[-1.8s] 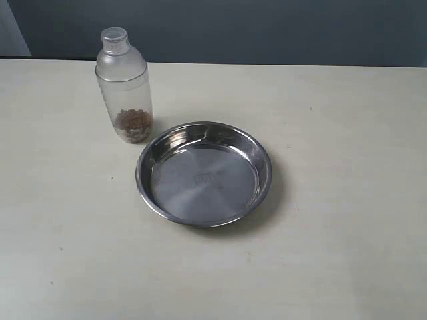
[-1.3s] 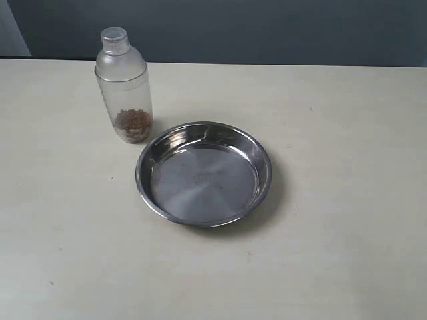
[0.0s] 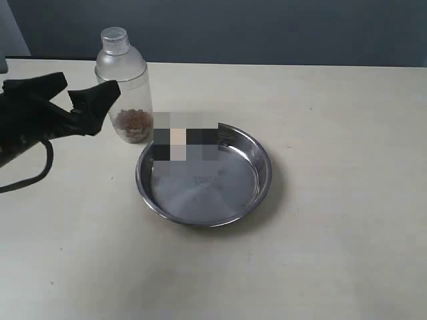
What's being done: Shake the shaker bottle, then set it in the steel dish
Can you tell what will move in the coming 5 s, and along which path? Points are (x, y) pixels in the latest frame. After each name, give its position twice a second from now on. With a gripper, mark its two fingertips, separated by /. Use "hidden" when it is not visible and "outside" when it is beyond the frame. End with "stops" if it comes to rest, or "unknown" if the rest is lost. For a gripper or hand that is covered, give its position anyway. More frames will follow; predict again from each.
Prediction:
robot's left gripper: (68, 72)/(117, 80) (76, 100)/(125, 107) (77, 88)/(126, 95) (100, 98)/(145, 122) (117, 86)/(157, 120) (68, 104)/(120, 115) (69, 105)/(120, 110) (87, 107)/(134, 116) (94, 121)/(138, 128) (101, 96)/(145, 107) (107, 82)/(150, 96)

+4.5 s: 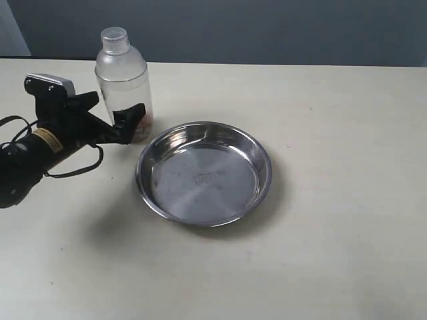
clear plastic shaker bottle: (124, 87) (124, 87) (124, 87) (124, 87) (124, 85) (120, 83) (103, 96) (85, 108) (75, 117) (75, 117) (79, 117)
robot's left gripper: (101, 96)/(145, 107) (107, 82)/(150, 96) (113, 96)/(154, 106) (118, 96)/(158, 107) (118, 82)/(158, 94) (121, 86)/(155, 95) (133, 96)/(164, 109) (93, 125)/(128, 132) (82, 140)/(118, 148) (83, 140)/(119, 148) (87, 141)/(122, 149)

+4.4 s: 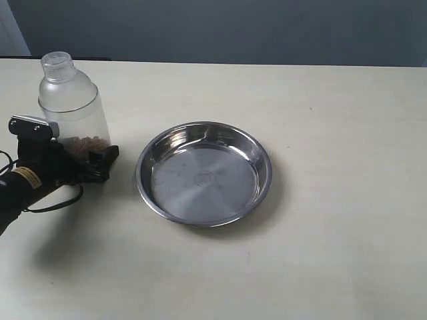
clear plastic shaker bottle: (75, 117) (79, 117) (82, 118) (85, 118) (83, 117) (80, 114) (77, 112) (78, 112) (71, 97) (102, 67) (124, 24)
robot's left gripper: (83, 140)/(119, 148) (86, 141)/(122, 149) (95, 144)/(129, 154) (94, 144)/(132, 155) (86, 132)/(124, 141) (83, 117)/(122, 127) (77, 108)/(116, 117) (79, 109)/(117, 118) (74, 96)/(111, 102) (74, 15)/(109, 34) outside/(189, 21)

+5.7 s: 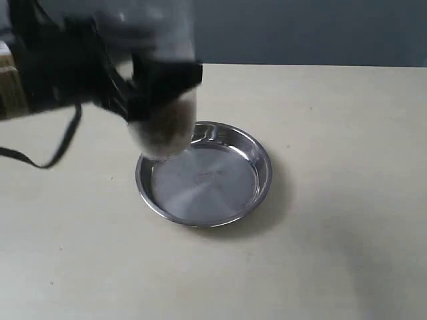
clear plastic shaker bottle: (150, 61) (148, 69) (153, 67) (158, 64) (163, 61) (168, 61) (172, 61) (182, 69) (202, 86) (183, 46) (187, 7)
robot's left gripper: (163, 27)/(204, 55) (160, 57)/(200, 83) outside outside (175, 31)/(219, 56) (176, 88)/(216, 117) (160, 41)/(211, 65) (202, 65)/(254, 97) (176, 57)/(229, 73) outside/(238, 2) (181, 72)/(230, 96)

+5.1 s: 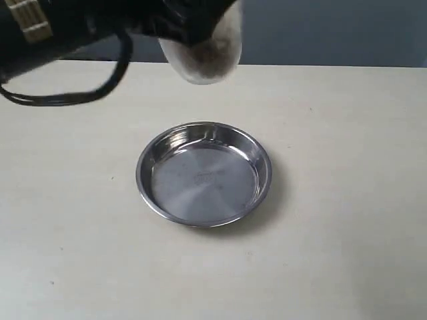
clear plastic shaker bottle: (189, 0) (189, 50) (188, 58) (189, 37) (191, 79) (196, 19) (198, 21) (200, 23) (198, 50) (198, 36) (201, 35)
robot's left gripper: outside (191, 73)/(240, 99) (182, 3)/(240, 29) (186, 19)/(241, 45) (188, 57)/(238, 82) outside/(253, 19) outside/(266, 17) (196, 73)/(242, 85) (197, 66)/(244, 86) (193, 74)/(240, 93) (200, 49)/(250, 71)

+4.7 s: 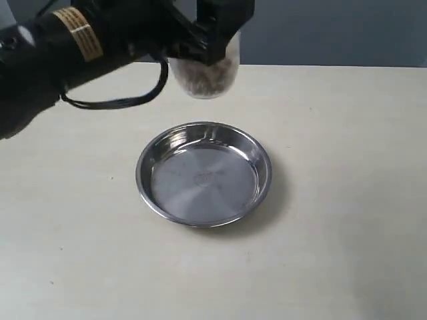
clear plastic shaker bottle: (200, 9) (202, 52) (213, 35) (200, 52) (189, 71) (177, 67) (175, 72) (185, 87) (194, 103) (202, 118) (208, 126)
robot's left gripper: outside/(254, 12) (200, 26)/(253, 46) (207, 61)/(255, 79) (216, 66)/(264, 85) (214, 68)/(263, 88) (177, 61)/(226, 69) (159, 65)/(207, 66) (185, 81)/(229, 90) (193, 94)/(235, 106) (198, 110)/(237, 129) (198, 113)/(237, 131)

